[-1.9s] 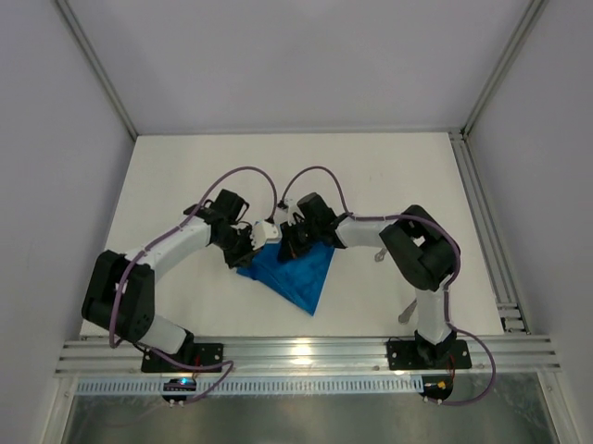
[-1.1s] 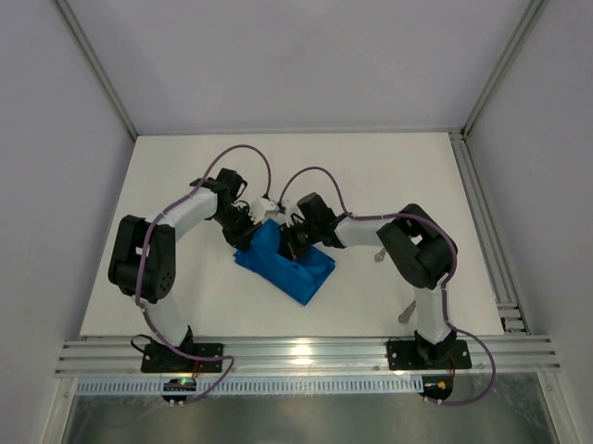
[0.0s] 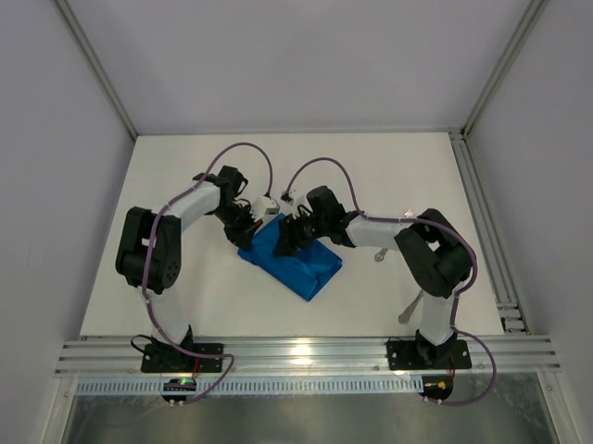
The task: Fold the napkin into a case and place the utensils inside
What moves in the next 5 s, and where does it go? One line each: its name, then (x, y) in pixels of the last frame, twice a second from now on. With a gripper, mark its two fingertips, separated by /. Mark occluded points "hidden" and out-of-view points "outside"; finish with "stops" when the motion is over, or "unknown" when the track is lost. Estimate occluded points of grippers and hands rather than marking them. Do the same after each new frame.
robot's left gripper: (249, 250)/(249, 250) (251, 250)/(251, 250) (257, 227)/(260, 232) (261, 228)/(269, 234) (266, 237)/(266, 237) (257, 249)/(257, 249) (245, 226)/(253, 233) (251, 258)/(257, 272) (252, 255)/(254, 261) (253, 261)/(253, 261) (256, 257)/(256, 257)
robot's right gripper: (274, 254)/(284, 246) (275, 256)/(277, 255) (280, 262)/(280, 262) (281, 263)/(281, 263) (284, 266)/(284, 266) (286, 270)/(286, 270) (283, 270)/(283, 270) (281, 270)/(281, 270) (282, 271)/(282, 271) (280, 273)/(283, 271) (281, 265)/(289, 261)

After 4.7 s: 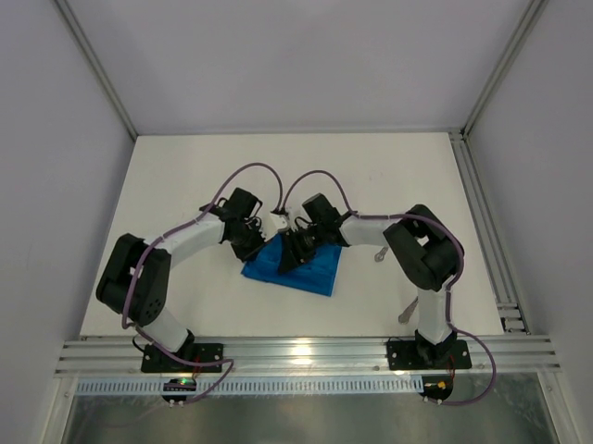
robot's left gripper: (254, 259)/(254, 259) (255, 258)/(255, 258) (255, 255)/(255, 255) (259, 251)/(259, 251) (258, 246)/(258, 246) (259, 247)/(259, 247) (260, 247)/(260, 247) (260, 247)/(261, 248) (252, 222)/(256, 225) (252, 245)/(254, 249) (254, 241)/(255, 242)
robot's right gripper: (279, 272)/(285, 268) (282, 258)/(291, 255) (279, 234)/(279, 234) (279, 240)/(279, 240) (279, 242)/(279, 242) (281, 242)/(281, 242) (294, 260)/(294, 260) (289, 283)/(289, 283) stops

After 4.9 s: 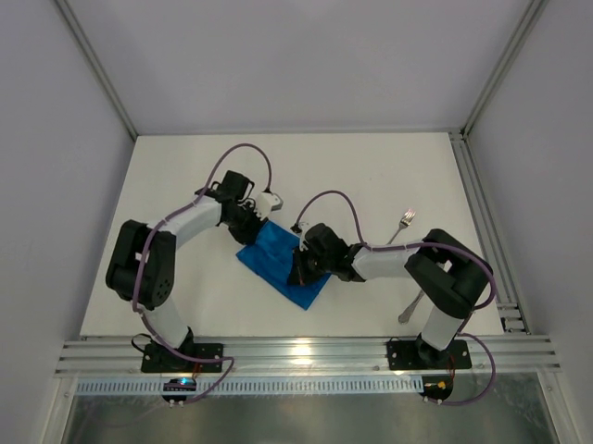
blue napkin: (284, 265) (286, 264) (288, 263) (288, 263) (290, 262) (290, 262) (290, 262) (291, 263) (293, 271) (291, 274) (290, 277)
robot's left gripper: (253, 242)/(254, 243) (256, 240)/(256, 241) (252, 240)/(252, 240) (255, 253)/(255, 253) (257, 252)/(257, 252) (257, 251)/(257, 251) (257, 251)/(257, 251) (260, 252)/(260, 252) (265, 251)/(265, 251) stops
robot's right gripper: (289, 281)/(289, 281) (289, 281)/(289, 281) (288, 280)/(288, 280) (287, 280)/(287, 280) (284, 256)/(293, 253) (299, 233)/(311, 232) (288, 238)/(295, 238) (291, 243)/(291, 243) (292, 247)/(292, 247) (284, 255)/(290, 252) (281, 255)/(290, 252)

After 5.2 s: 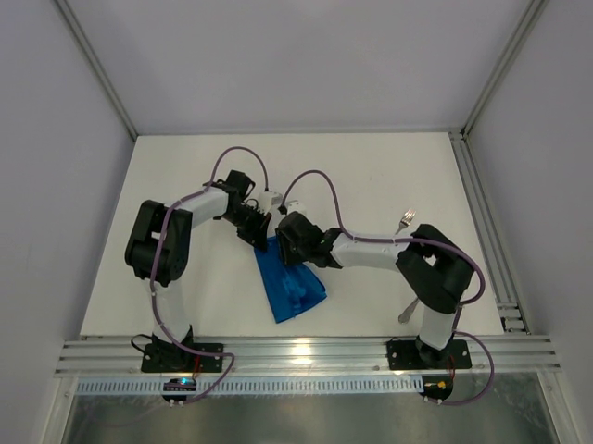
blue napkin: (289, 278) (290, 278) (290, 278) (292, 277) (295, 274) (300, 265) (302, 261) (296, 261) stops
robot's left gripper: (266, 251)/(266, 251) (266, 251)/(266, 251) (267, 251)/(267, 251) (267, 251)/(267, 251) (269, 251)/(269, 251) (262, 238)/(265, 238) (273, 207)/(279, 207) (286, 216)/(292, 217) (282, 231)/(284, 231) (276, 242)/(277, 242) (274, 249)/(274, 249)
robot's right gripper: (281, 256)/(290, 254) (284, 256)/(295, 255) (282, 256)/(295, 254) (282, 258)/(294, 255) (290, 253)/(292, 253) (296, 245)/(298, 244) (295, 244)/(296, 243) (287, 247)/(288, 245) stops

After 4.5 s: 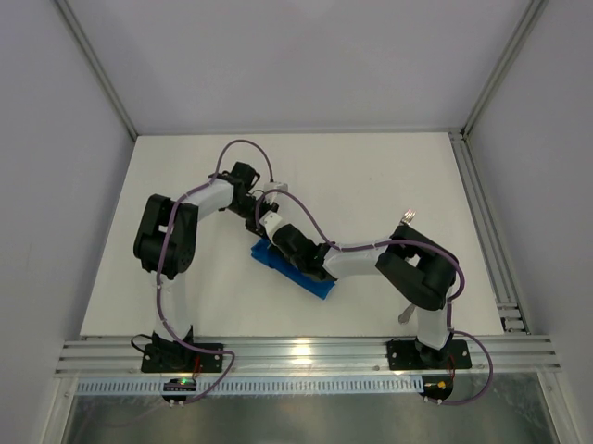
blue napkin: (295, 263) (296, 264) (298, 266) (300, 267) (299, 270) (297, 274) (296, 271) stops
robot's left gripper: (276, 243)/(277, 243) (274, 250)/(274, 251) (273, 255)/(274, 255) (273, 257)/(273, 257) (273, 259)/(273, 259) (272, 259)/(273, 259) (266, 241)/(270, 244) (260, 246)/(260, 247) (258, 250)/(261, 252) (265, 227)/(271, 230) (274, 232)/(279, 235)
robot's right gripper: (286, 245)/(288, 244) (284, 247)/(290, 241) (289, 252)/(297, 243) (309, 233)/(318, 228) (305, 257)/(306, 257) (304, 266)/(305, 266) (308, 260)/(308, 260) stops

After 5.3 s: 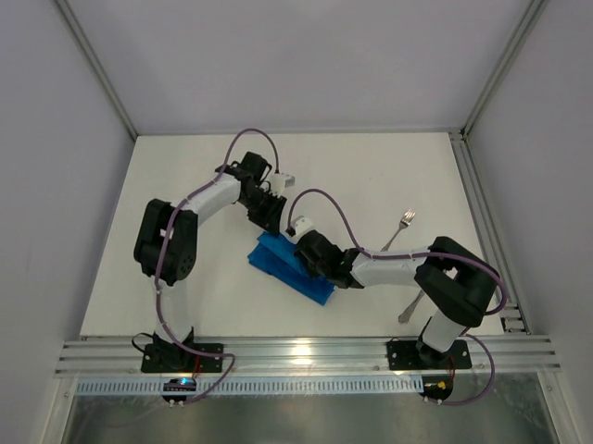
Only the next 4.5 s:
blue napkin: (293, 268) (293, 267) (292, 268) (292, 274) (292, 276) (290, 279) (290, 284) (289, 285) (281, 284) (274, 265)
robot's left gripper: (273, 232)/(278, 235) (277, 228)/(283, 230) (277, 231)/(277, 231) (261, 262)/(261, 262) (258, 264)/(258, 264) (257, 268)/(257, 268) (255, 284)/(255, 284) (255, 284)/(255, 284) (255, 283)/(255, 283) (249, 266)/(249, 266)
robot's right gripper: (307, 261)/(307, 261) (307, 261)/(307, 261) (306, 261)/(307, 261) (305, 262)/(309, 259) (306, 263)/(309, 261) (315, 272)/(317, 271) (315, 271)/(317, 270) (289, 284)/(289, 284) (281, 292)/(281, 292) (275, 270)/(275, 270)

